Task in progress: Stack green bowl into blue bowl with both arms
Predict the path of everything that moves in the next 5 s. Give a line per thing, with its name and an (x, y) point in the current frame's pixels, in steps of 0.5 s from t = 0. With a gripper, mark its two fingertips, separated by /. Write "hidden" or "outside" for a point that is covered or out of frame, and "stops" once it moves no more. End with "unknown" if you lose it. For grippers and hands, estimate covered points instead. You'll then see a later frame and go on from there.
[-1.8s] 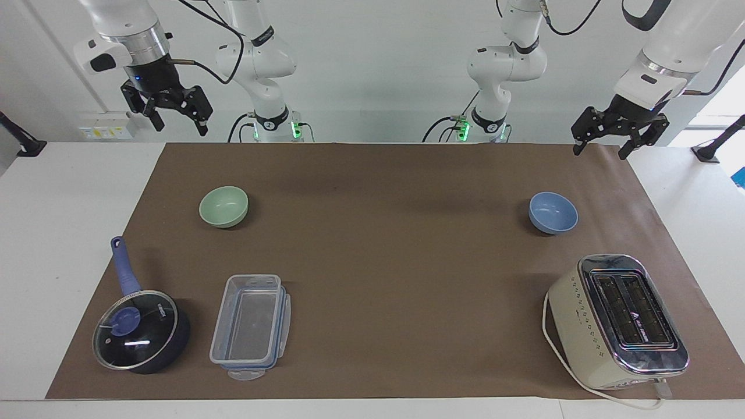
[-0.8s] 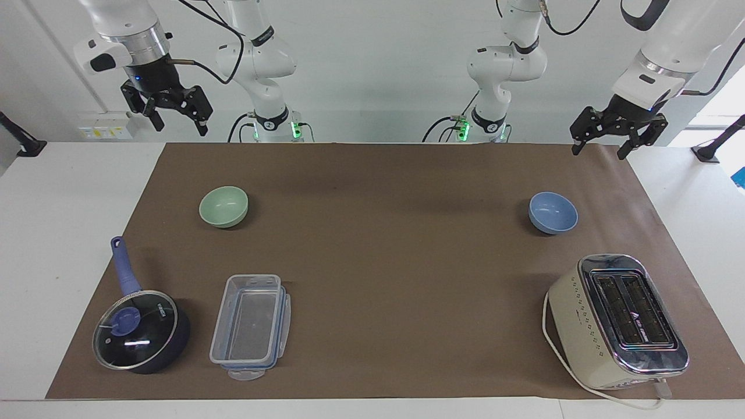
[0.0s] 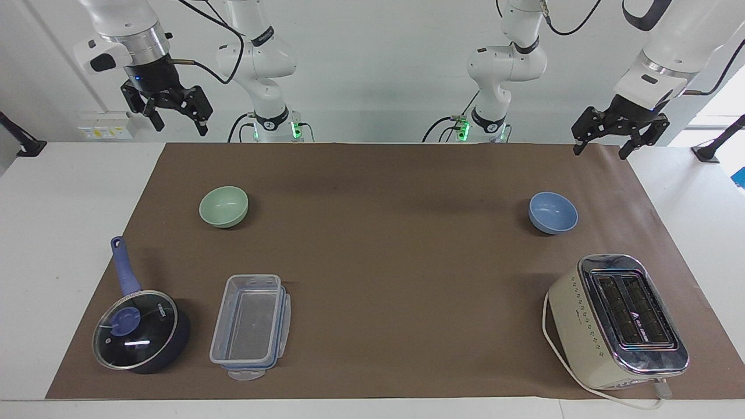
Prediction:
robot's left gripper: (580, 152)/(622, 155) (580, 152)/(622, 155) (578, 152)/(621, 155) (578, 152)/(621, 155) (579, 152)/(622, 155) (596, 155)/(638, 159) (614, 182)/(653, 186) (597, 205)/(630, 208) (569, 215)/(598, 217) (563, 215)/(573, 216) (568, 211)/(569, 212)

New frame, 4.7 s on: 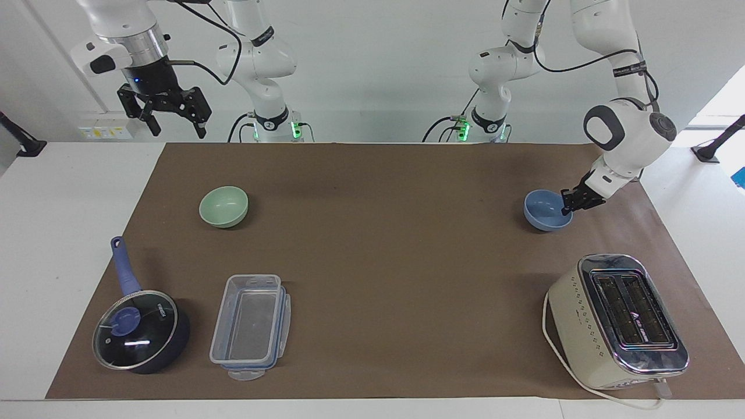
blue bowl: (548, 210) (549, 203) (486, 205) (430, 210) (398, 215) stops
green bowl: (223, 207) (223, 207) (223, 207) (223, 207) (223, 207) (223, 207) (226, 206) (226, 205) (270, 204) (339, 198) (383, 203)
robot's left gripper: (566, 214)/(569, 214) (569, 208)/(570, 208) (524, 208)/(525, 209) (443, 215)/(444, 215) (418, 219)/(420, 219) (418, 220)/(422, 220) (432, 210)/(463, 211) (502, 180)/(539, 184) (556, 163)/(597, 166) stops
robot's right gripper: (159, 133)/(201, 136) (158, 133)/(200, 136) (152, 146)/(193, 149) (170, 182)/(207, 183) (184, 207)/(218, 207) (190, 220)/(221, 218) (203, 222)/(214, 221) (197, 213)/(199, 213) (240, 214)/(242, 214) (317, 206)/(319, 205) (362, 211)/(364, 211)

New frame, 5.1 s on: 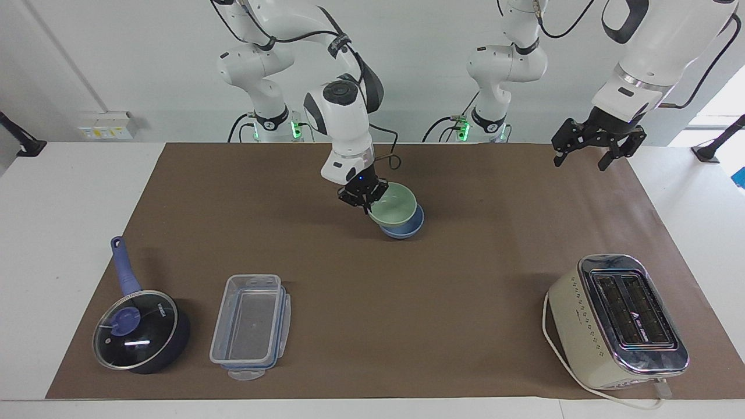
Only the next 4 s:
robot's right gripper: (367, 212)/(369, 212) (376, 218)/(378, 218) (376, 221)/(378, 220) (374, 221)/(380, 220) (352, 223)/(383, 216) (276, 205)/(314, 204) (217, 177)/(257, 181) (186, 140)/(227, 145) (174, 133)/(217, 137)

